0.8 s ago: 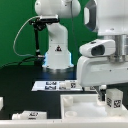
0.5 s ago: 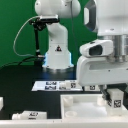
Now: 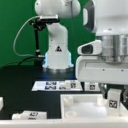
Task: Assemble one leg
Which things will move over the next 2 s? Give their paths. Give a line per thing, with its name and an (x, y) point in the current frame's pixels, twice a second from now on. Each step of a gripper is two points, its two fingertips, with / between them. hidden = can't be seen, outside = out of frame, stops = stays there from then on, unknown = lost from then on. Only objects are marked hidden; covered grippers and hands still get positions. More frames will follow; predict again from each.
gripper: (109, 99)/(121, 100) (111, 98)/(120, 100) (114, 97)/(119, 101) (115, 97)/(114, 102) (116, 95)/(115, 102)

